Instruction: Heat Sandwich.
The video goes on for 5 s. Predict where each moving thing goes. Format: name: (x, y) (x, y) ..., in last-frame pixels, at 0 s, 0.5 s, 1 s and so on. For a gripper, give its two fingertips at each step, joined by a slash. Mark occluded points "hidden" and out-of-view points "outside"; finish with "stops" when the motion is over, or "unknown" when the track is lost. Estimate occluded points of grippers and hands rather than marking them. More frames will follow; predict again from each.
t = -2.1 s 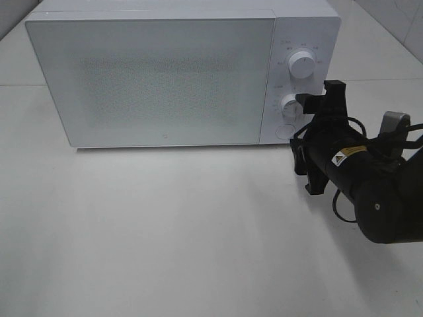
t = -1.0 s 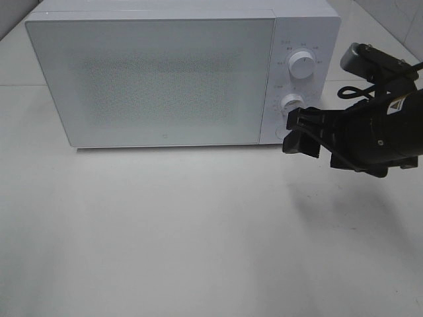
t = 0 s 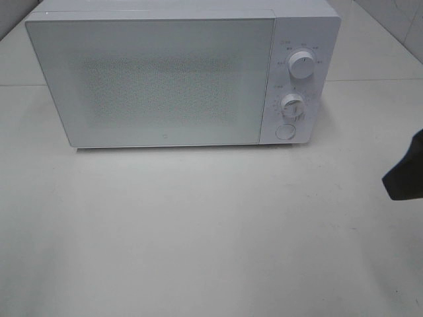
black robot gripper: (385, 180)/(393, 197) outside outside outside outside outside outside (382, 91)/(383, 102) (362, 103)/(363, 110) (335, 121)/(337, 126) (306, 140)/(309, 143)

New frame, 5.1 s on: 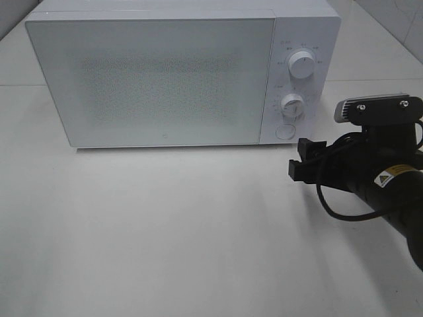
white microwave door: (159, 83) (159, 83) (159, 83) (159, 83) (159, 83) (159, 83) (159, 83) (159, 83) (159, 83) (152, 90) (120, 126)
black robot gripper: (299, 144)/(303, 146) (294, 154)/(298, 155) (303, 137)/(307, 139) (310, 144)/(313, 147) (316, 157)/(318, 161) (301, 147)/(303, 151) (287, 137)/(289, 141) (281, 132)/(283, 136) (281, 131)/(283, 134) stops

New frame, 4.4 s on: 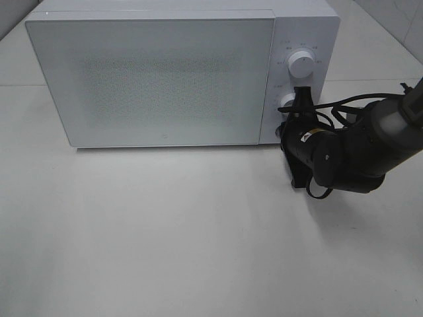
white microwave door: (159, 83) (126, 119) (96, 151) (82, 158) stops
black robot gripper: (282, 129)/(284, 133) (281, 129)/(283, 132) (281, 129)/(283, 132) (281, 129)/(283, 132) (280, 129)/(282, 132) (282, 135)/(285, 139) (289, 150)/(292, 154) (299, 178)/(302, 181) (303, 193)/(307, 195) (314, 208)/(318, 211) (321, 219)/(331, 224)

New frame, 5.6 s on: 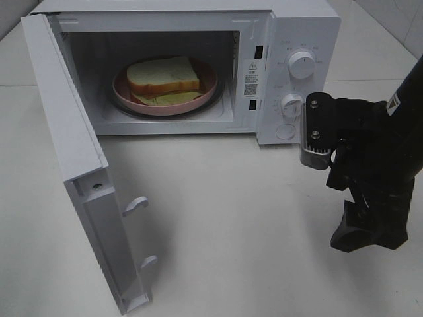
black robot gripper: (332, 244)/(348, 249) (330, 215)/(345, 219) (303, 188)/(317, 189) (258, 158)/(272, 157) (225, 142)/(237, 136) (202, 133)/(211, 124) (189, 127)/(198, 115) (181, 122)/(190, 109) (178, 119)/(186, 107) (178, 116)/(181, 108) (180, 113)/(182, 108)

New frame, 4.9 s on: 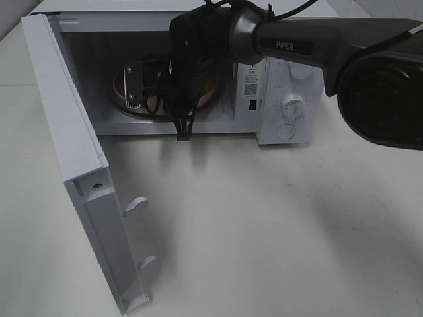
pink plate: (165, 87) (167, 87) (174, 93) (174, 101) (174, 102) (183, 106) (204, 121) (233, 136) (268, 141) (317, 140) (370, 132)
sandwich: (163, 81) (164, 82) (170, 87) (170, 96) (171, 98) (180, 102) (202, 116) (233, 130) (272, 134) (321, 134) (372, 125)
black robot gripper: (180, 113)/(181, 108) (183, 113)/(184, 108) (192, 119)/(194, 114) (203, 123)/(206, 117) (214, 121)/(217, 115) (230, 125)/(233, 119) (258, 140)/(261, 133) (293, 154)/(296, 147) (334, 161)/(337, 153) (373, 162)/(377, 155) outside

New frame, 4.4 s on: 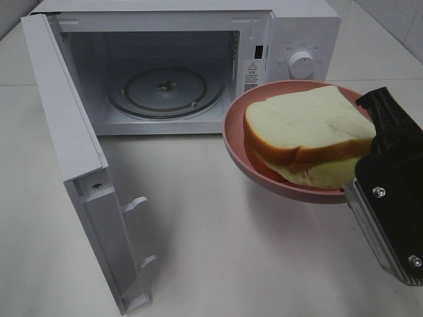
pink plate: (306, 141) (359, 133) (412, 125) hidden hidden hidden hidden hidden hidden hidden hidden
sandwich: (311, 136) (362, 127) (413, 117) hidden hidden hidden hidden hidden hidden hidden hidden

